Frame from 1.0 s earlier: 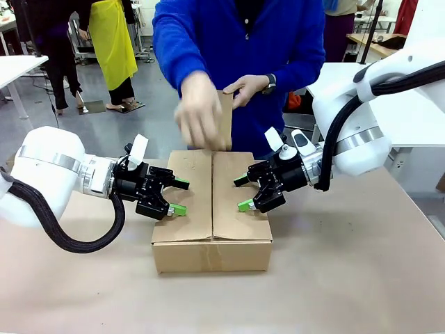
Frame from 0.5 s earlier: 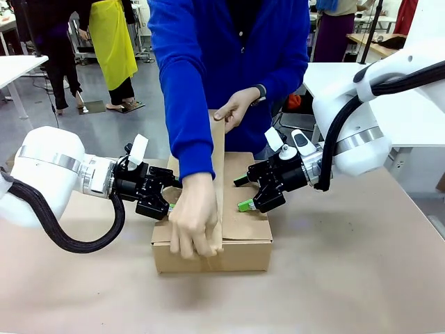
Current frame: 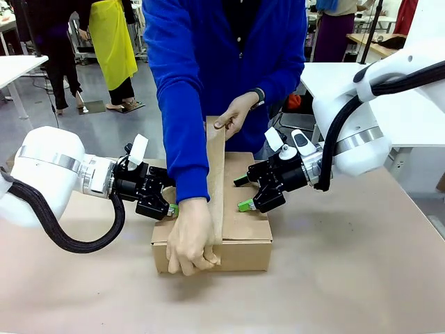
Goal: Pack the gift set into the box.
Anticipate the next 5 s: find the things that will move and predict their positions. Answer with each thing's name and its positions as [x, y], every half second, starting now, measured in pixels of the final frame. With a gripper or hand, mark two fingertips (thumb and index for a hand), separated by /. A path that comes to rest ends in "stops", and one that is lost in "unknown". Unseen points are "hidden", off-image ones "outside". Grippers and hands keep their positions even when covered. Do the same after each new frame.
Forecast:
brown packing tape strip: [214, 189] [213, 192] [212, 193] [212, 193] [212, 195] [213, 196] [213, 193] [213, 197] [213, 201] [213, 205] [213, 206]
hand on the left: [218, 261]/[211, 267] [238, 251]/[218, 261] [247, 244]/[220, 263] [241, 206]/[220, 245] [240, 178]/[220, 218] [241, 159]/[220, 194] [236, 152]/[221, 188] [233, 149]/[223, 180] [229, 146]/[225, 172] [226, 143]/[227, 164] outside
hand on the right: [215, 126]/[220, 136] [214, 124]/[205, 127] [212, 124]/[207, 127] [212, 126]/[203, 126] [212, 131]/[212, 139] [215, 129]/[216, 138] [220, 136]/[219, 141] [220, 138]/[222, 143] [220, 140]/[225, 146] [220, 142]/[228, 149] [233, 147]/[239, 155]

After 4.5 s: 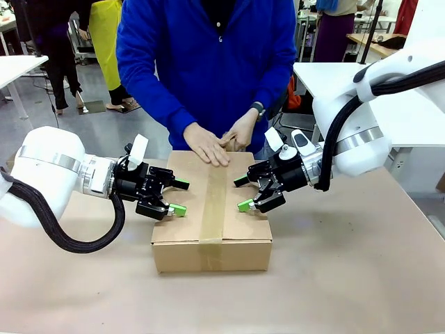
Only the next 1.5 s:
hand on the right: [220, 142]/[228, 149] [233, 147]/[239, 155] [245, 153]/[251, 160] [258, 158]/[262, 166]
robot's left gripper: [186, 213]/[189, 187] [186, 213]/[189, 187] [186, 213]/[189, 187] [147, 183]/[152, 158]
robot's right gripper: [235, 186]/[238, 208] [235, 186]/[238, 207] [235, 186]/[238, 207] [268, 162]/[272, 183]

